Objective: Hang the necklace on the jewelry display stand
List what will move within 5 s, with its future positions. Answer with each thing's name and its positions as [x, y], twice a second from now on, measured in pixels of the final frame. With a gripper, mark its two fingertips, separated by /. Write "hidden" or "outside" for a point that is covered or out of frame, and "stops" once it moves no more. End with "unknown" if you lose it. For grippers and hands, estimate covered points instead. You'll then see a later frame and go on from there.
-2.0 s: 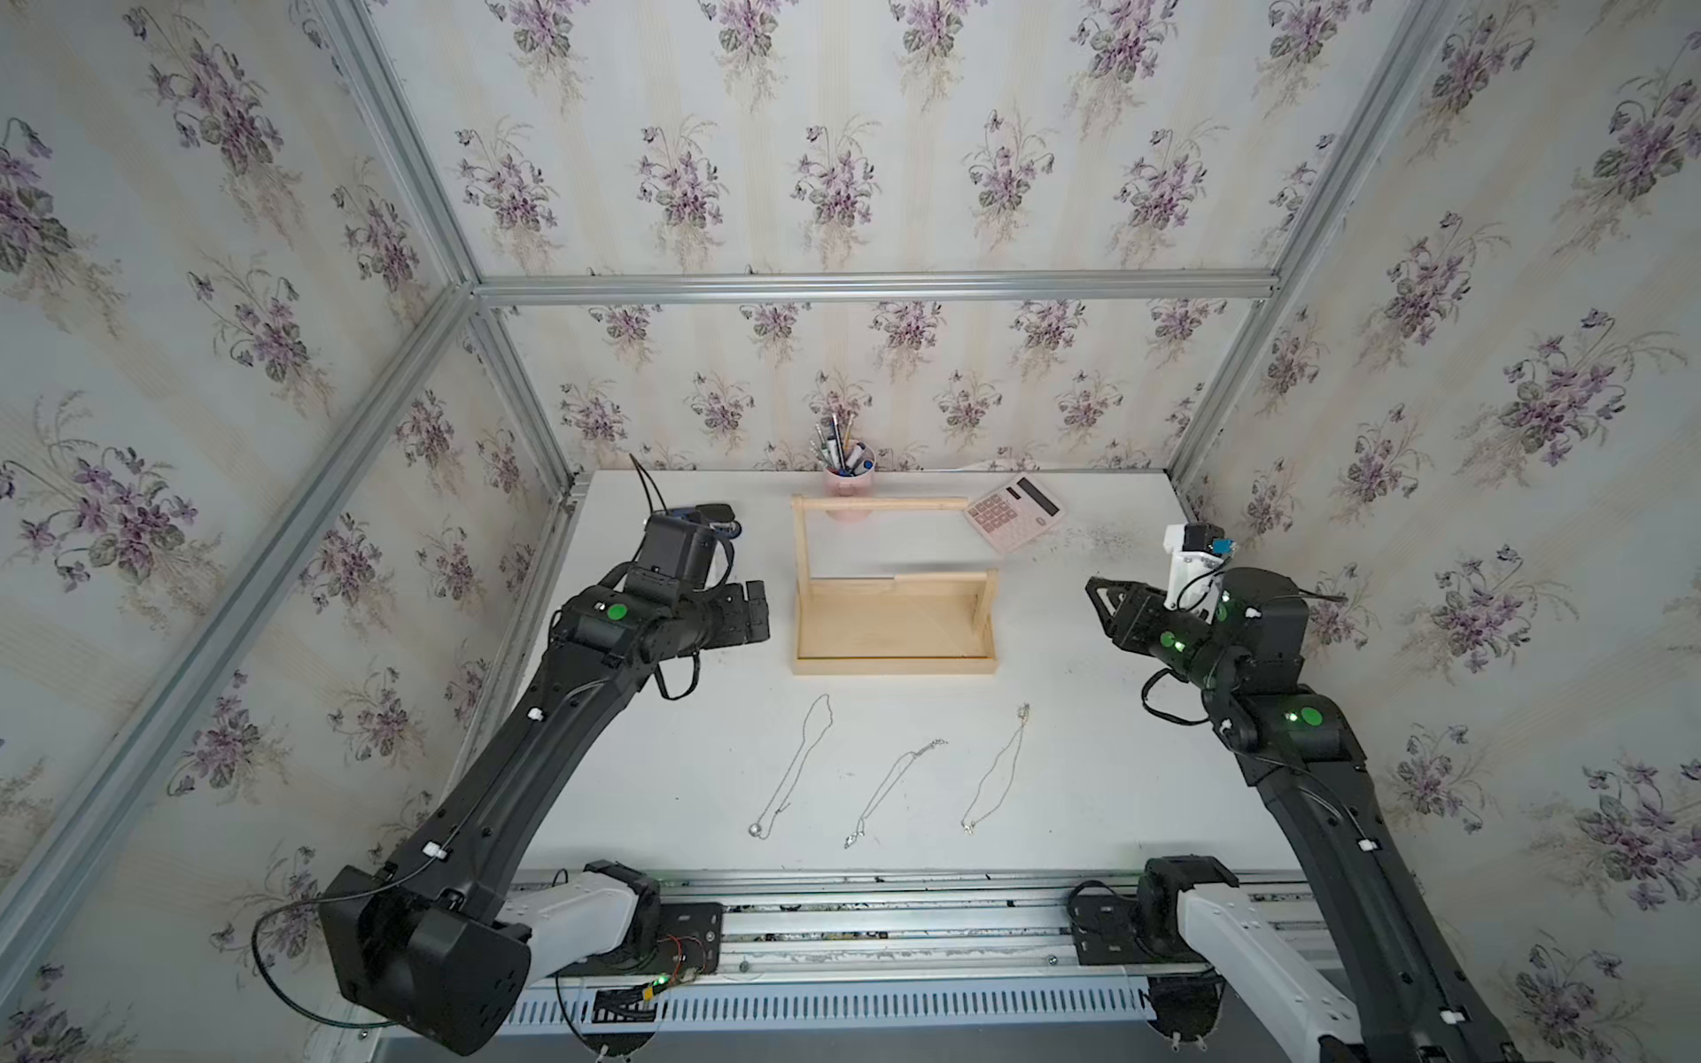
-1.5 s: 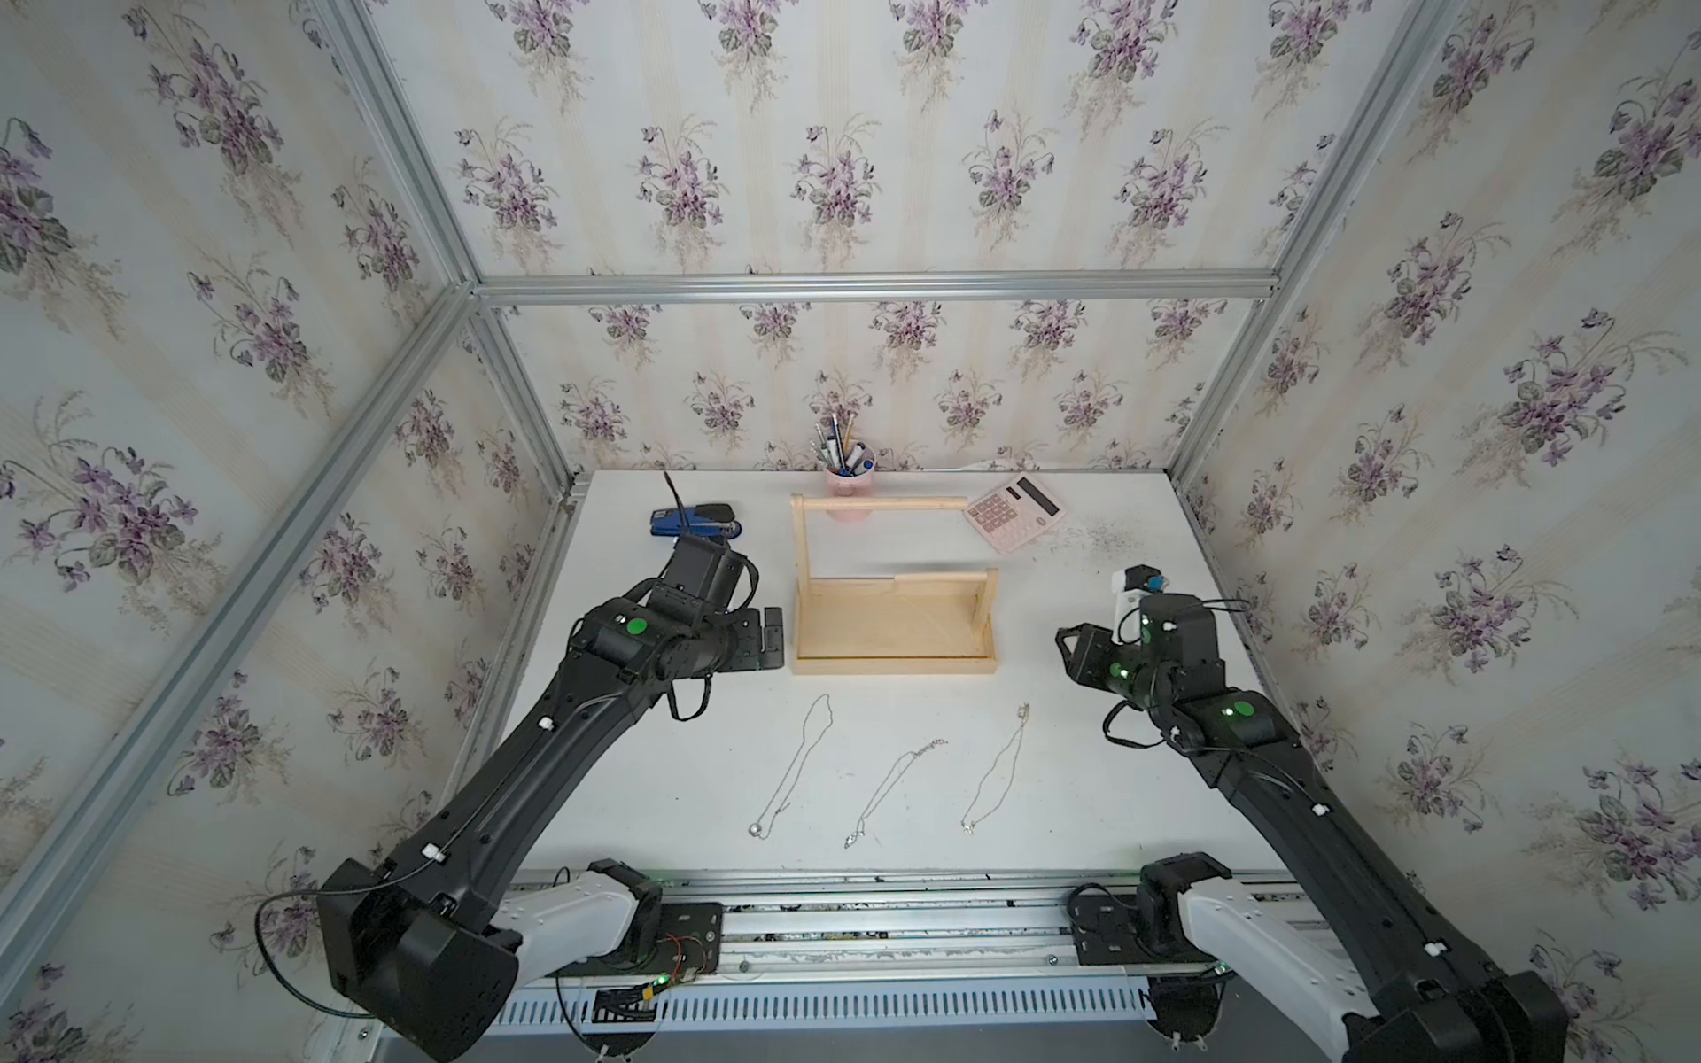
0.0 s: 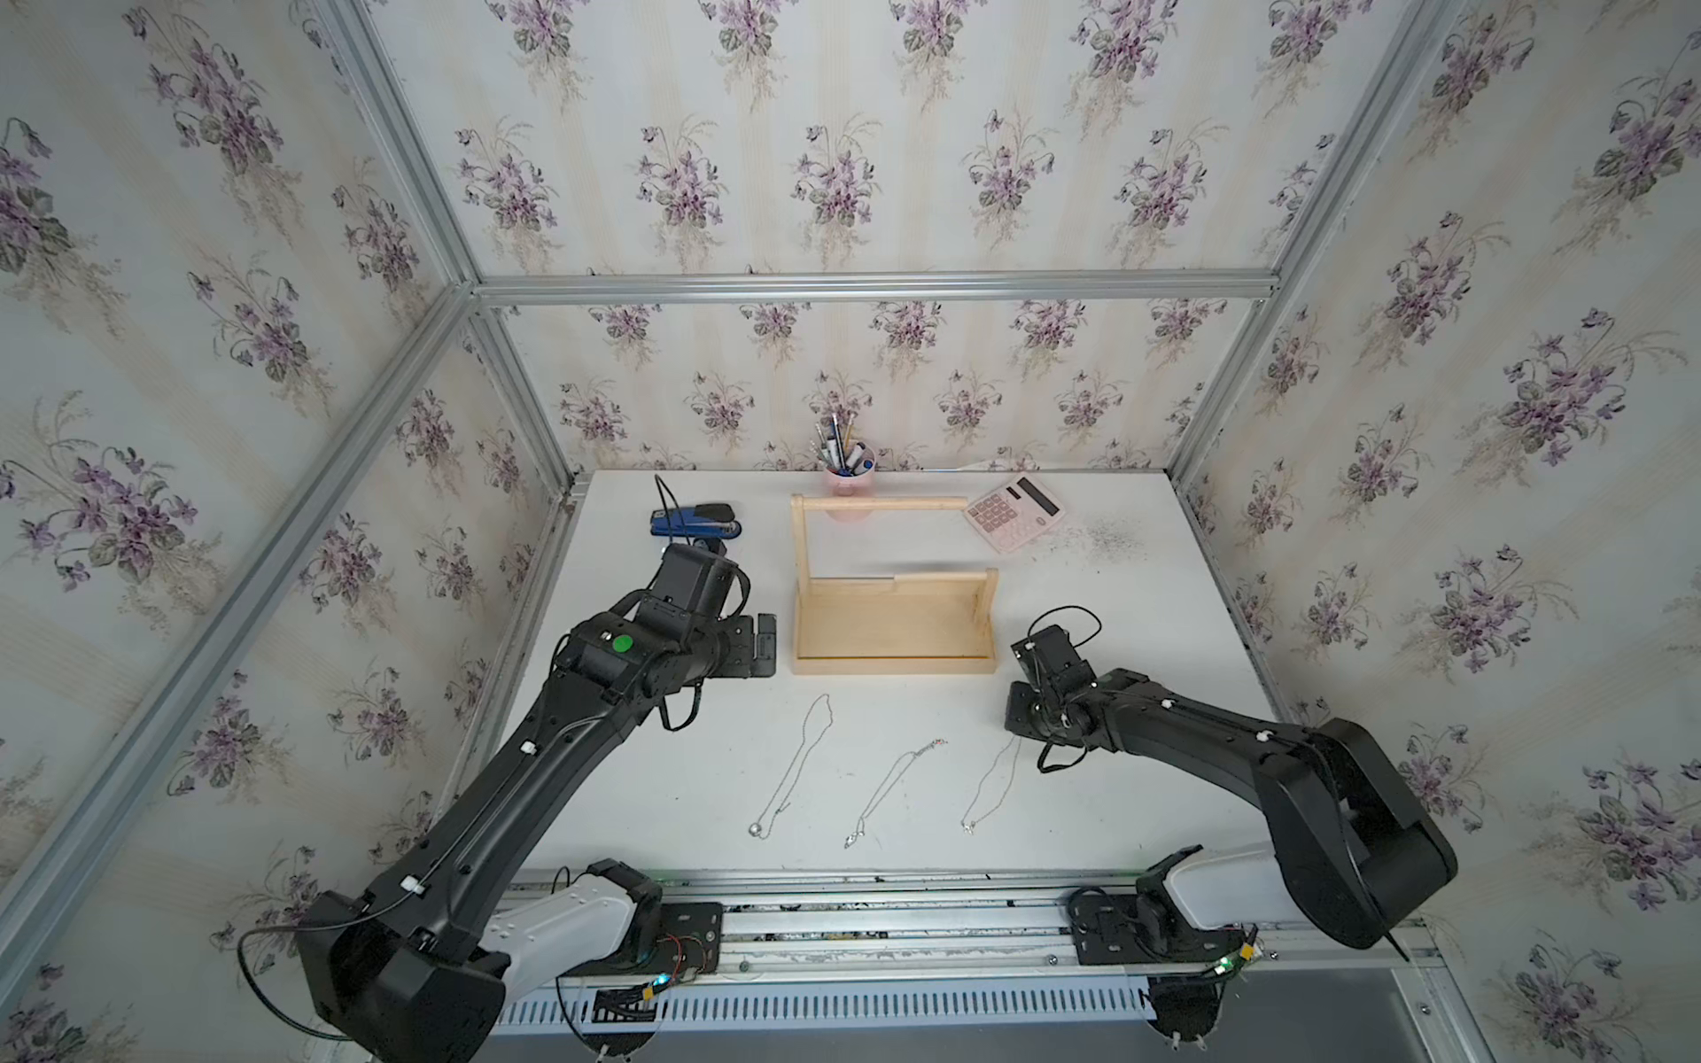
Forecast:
thin gold chain necklace: [997, 768] [994, 765] [991, 760] [998, 731] [1002, 668] [974, 635] [977, 607] [971, 613] [952, 623] [949, 625] [939, 639]
robot's left gripper: [697, 640]/[771, 641] [693, 643]/[768, 644] [692, 644]/[767, 645] [703, 645]/[776, 647] [768, 628]/[810, 635] [836, 588]/[870, 612] [884, 572]/[908, 601] [917, 567]/[933, 595] [933, 563]/[955, 608] [945, 562]/[965, 604] [958, 575]/[966, 594]
robot's right gripper: [1017, 717]/[1033, 721] [1015, 706]/[1017, 707] [1015, 684]/[1016, 685] [1022, 669]/[1023, 669] [1020, 601]/[1022, 601] [993, 558]/[994, 558] [973, 566]/[974, 566] [964, 565]/[964, 565] stops

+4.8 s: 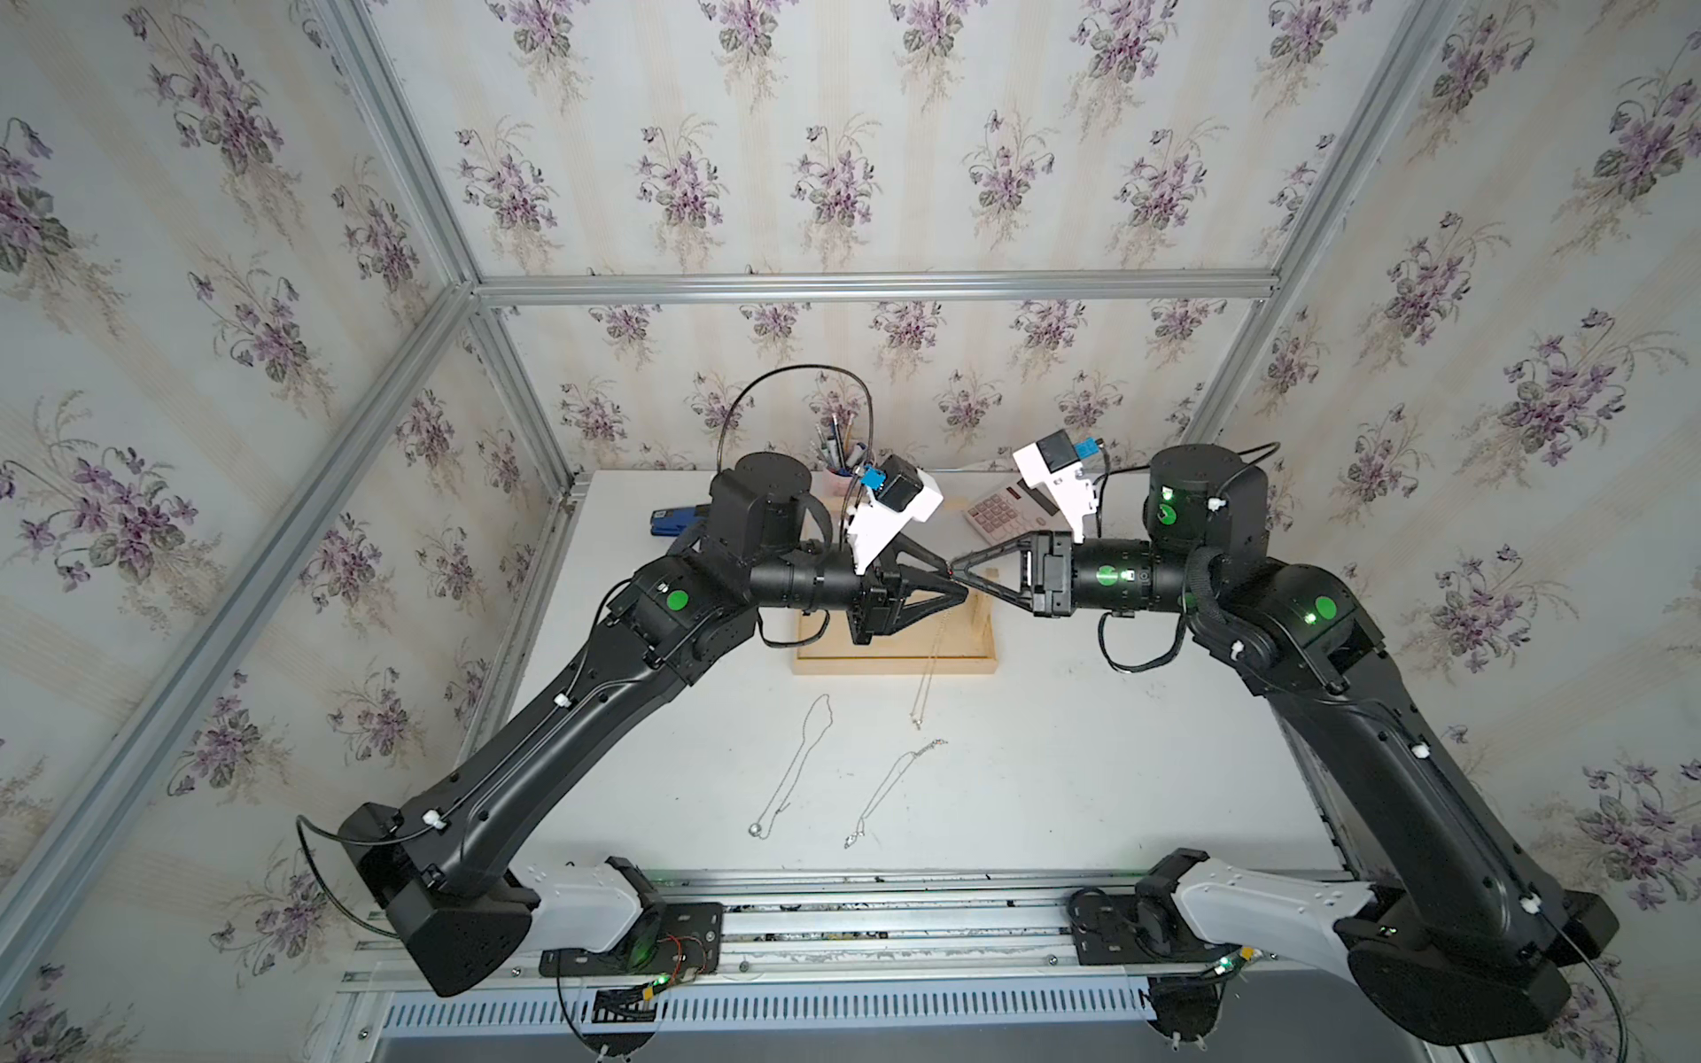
thin gold chain necklace: [933, 648] [948, 624] [957, 612] [934, 627] [939, 622] [954, 613] [933, 631] [939, 626] [959, 607] [960, 599] [928, 594]
robot's left gripper: [956, 573]/[965, 595] [961, 581]/[965, 592] [963, 586]/[964, 588] [962, 586]/[963, 587] [961, 585]/[961, 587] [947, 565]/[967, 620] [950, 559]/[970, 614] [965, 578]/[967, 582] [965, 581]/[966, 581] [960, 557]/[960, 558] [952, 530]/[952, 532]
robot's right gripper: [953, 570]/[954, 570] [954, 568]/[955, 568] [954, 568]/[955, 568] [954, 569]/[955, 569] [954, 570]/[955, 570] [959, 564]/[960, 564] [957, 568]/[958, 568] [960, 568]/[961, 567] [957, 567]/[959, 567] [978, 561]/[988, 549] [981, 590]/[990, 573]

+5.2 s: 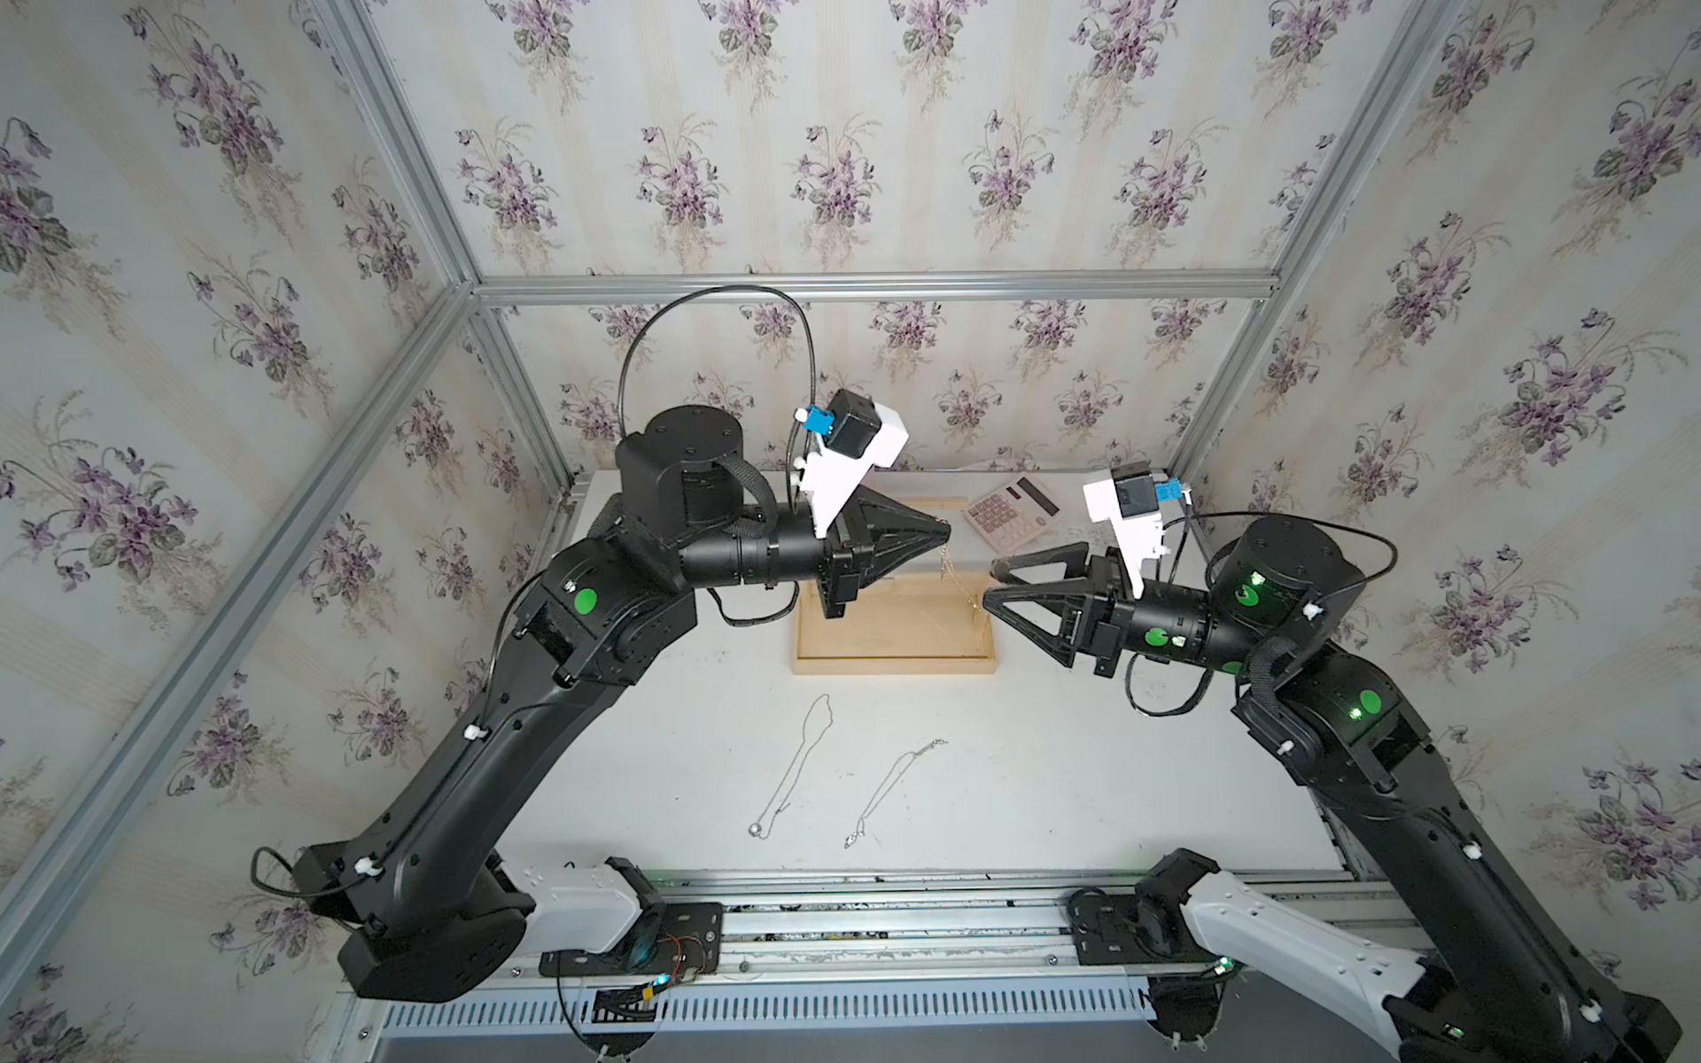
robot's right gripper: [984, 597]/[990, 570] [950, 616]/[952, 579] [930, 620]/[933, 587] [925, 611]/[930, 574] [922, 612]/[928, 570] [913, 606]/[920, 566] [914, 606]/[918, 574] stops

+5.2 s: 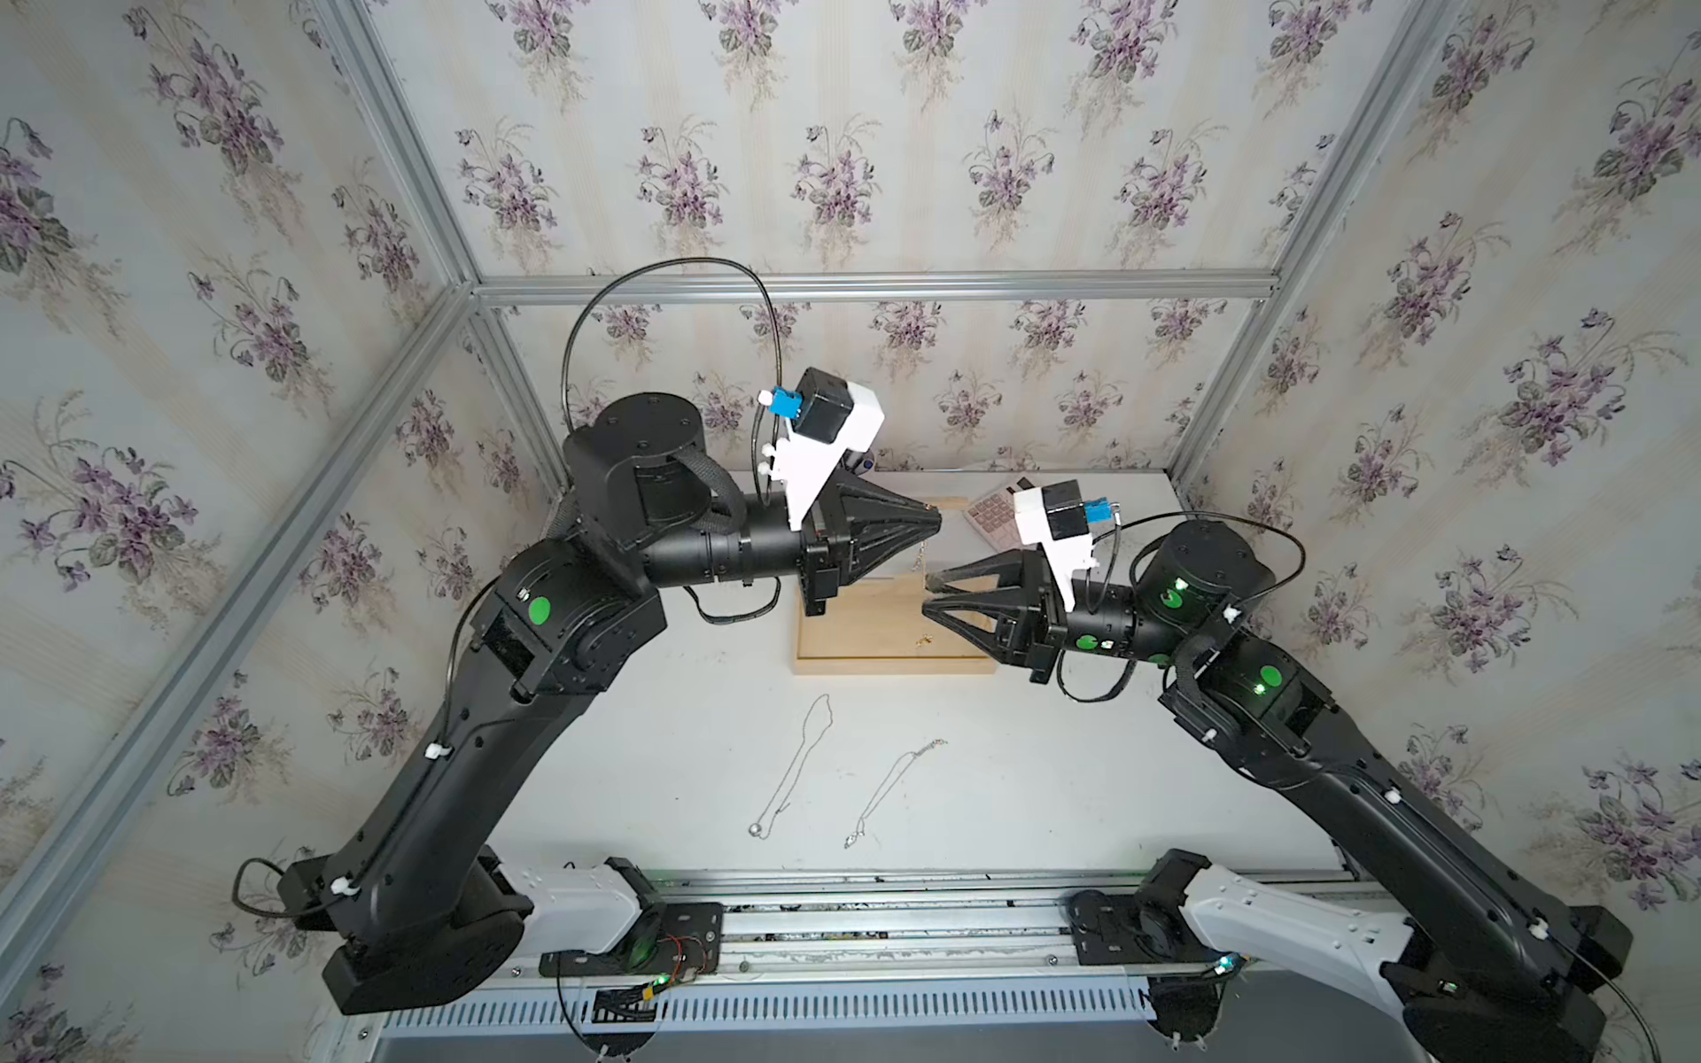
robot's right gripper: [924, 605]/[925, 583] [945, 607]/[951, 564] [926, 619]/[936, 562] [918, 611]/[927, 562] [916, 610]/[924, 566] [913, 606]/[922, 563] [913, 597]/[925, 556] [914, 593]/[927, 552] [919, 589]/[934, 548] [919, 576]/[935, 536] [905, 576]/[917, 536]

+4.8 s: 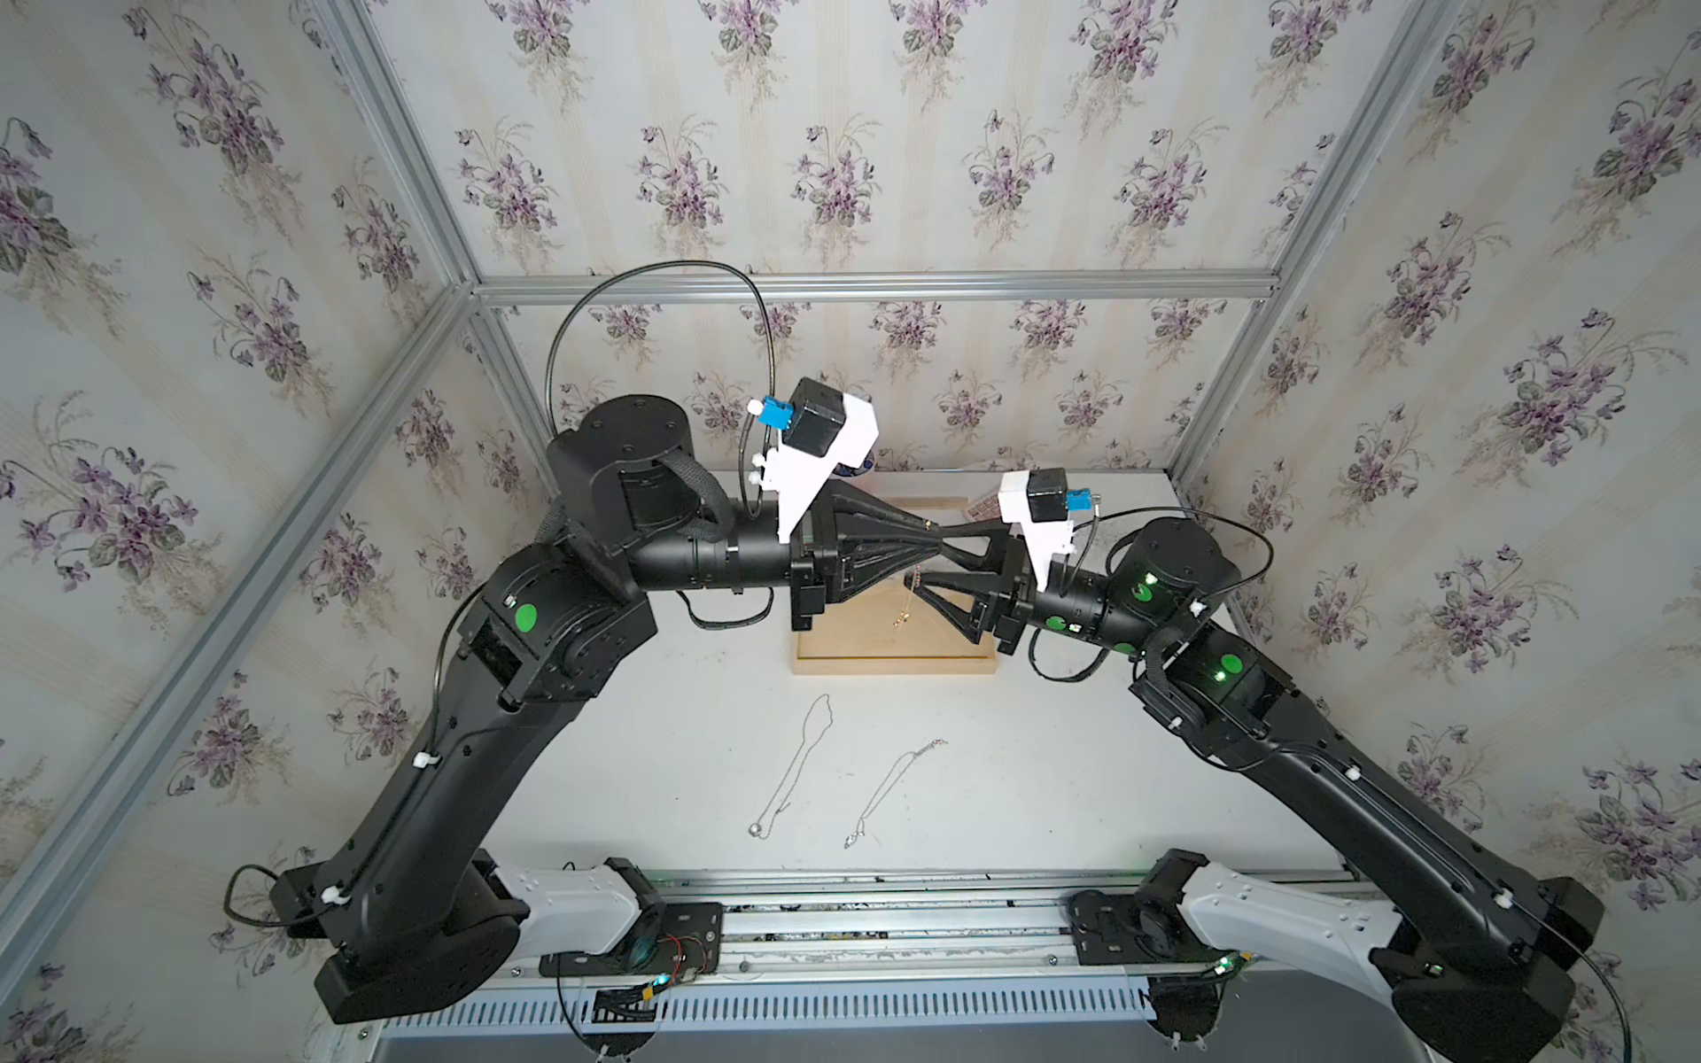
robot's right gripper: [907, 576]/[921, 537] [888, 583]/[897, 541] [896, 555]/[909, 511] [913, 526]/[913, 524] [918, 515]/[918, 514] [894, 517]/[894, 516] [894, 518]/[894, 516] [904, 519]/[905, 517] [917, 521]/[918, 520] [922, 536]/[923, 534] [946, 524]/[948, 522]

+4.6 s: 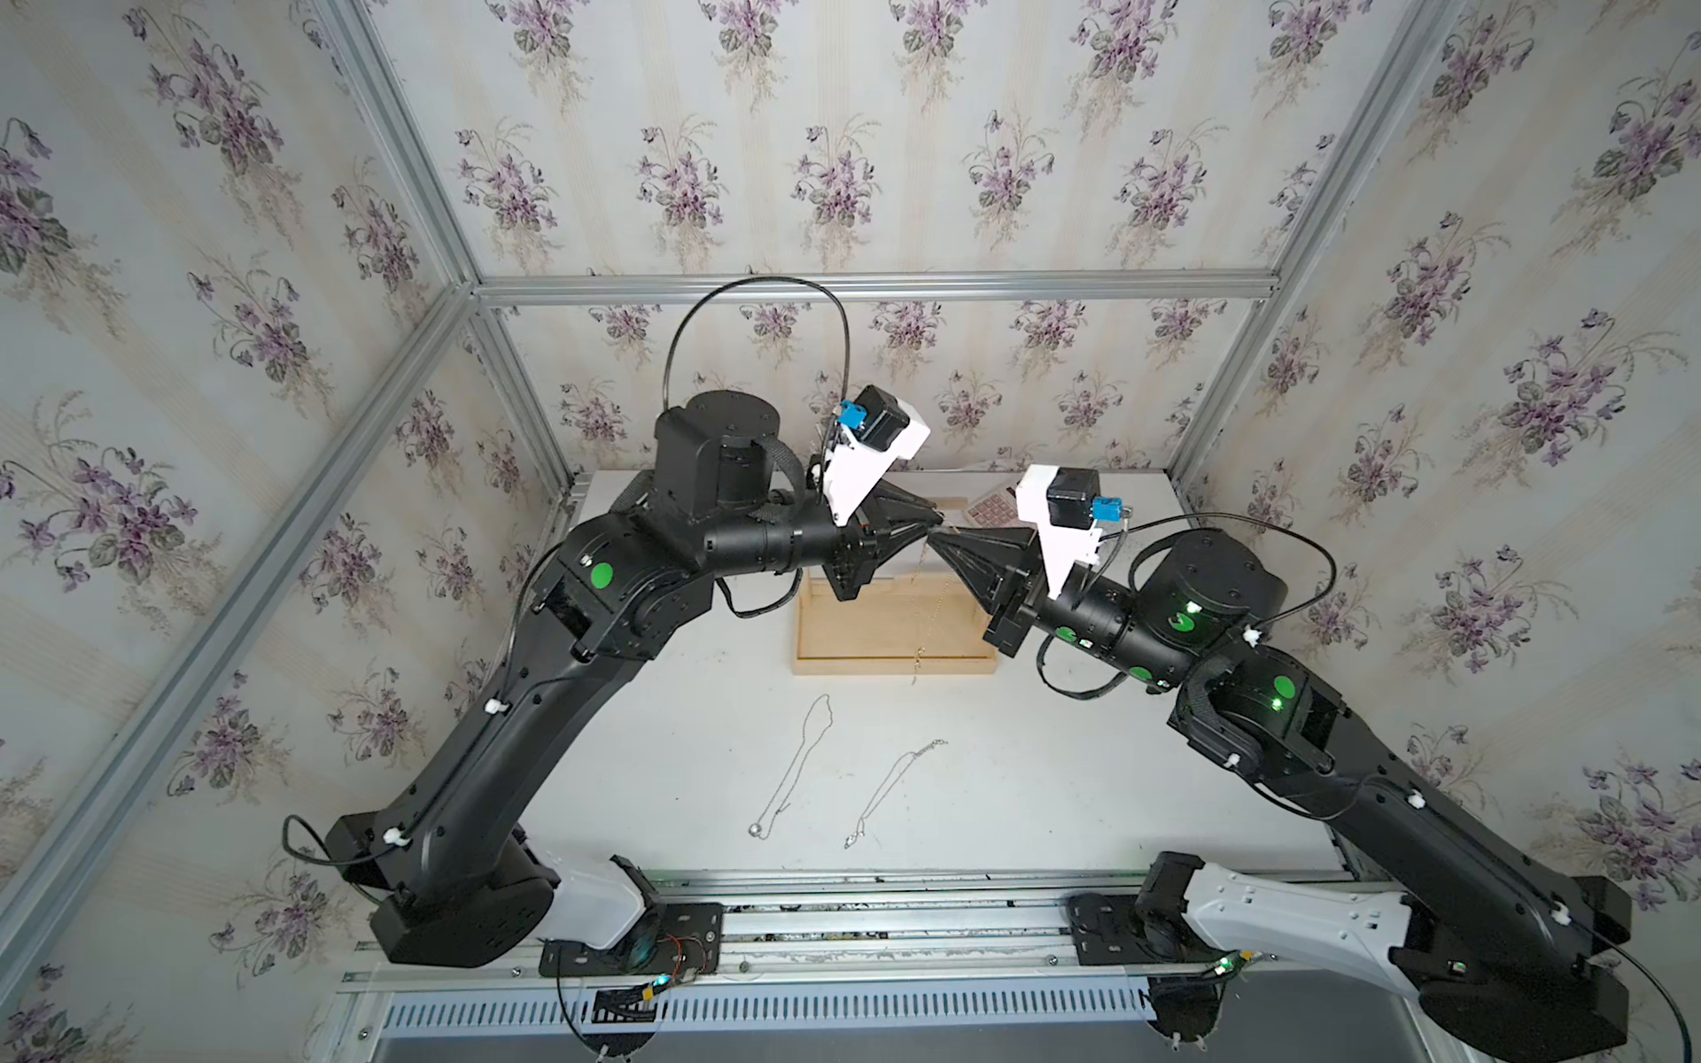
thin gold chain necklace: [922, 603] [939, 581] [941, 576] [907, 621] [937, 614] [911, 637] [907, 640] [928, 632] [914, 643] [904, 651] [900, 655]
robot's left gripper: [936, 512]/[942, 520] [941, 519]/[945, 526] [909, 510]/[948, 579] [912, 520]/[935, 568] [903, 532]/[922, 583] [911, 548]/[923, 588] [925, 558]/[929, 574] [932, 561]/[935, 577] [910, 564]/[921, 616] [921, 560]/[931, 615] [930, 558]/[938, 610]
robot's right gripper: [930, 534]/[932, 531] [943, 525]/[945, 522] [938, 513]/[940, 510] [927, 551]/[928, 548] [914, 569]/[915, 566] [909, 582]/[910, 580] [902, 591]/[902, 588] stops

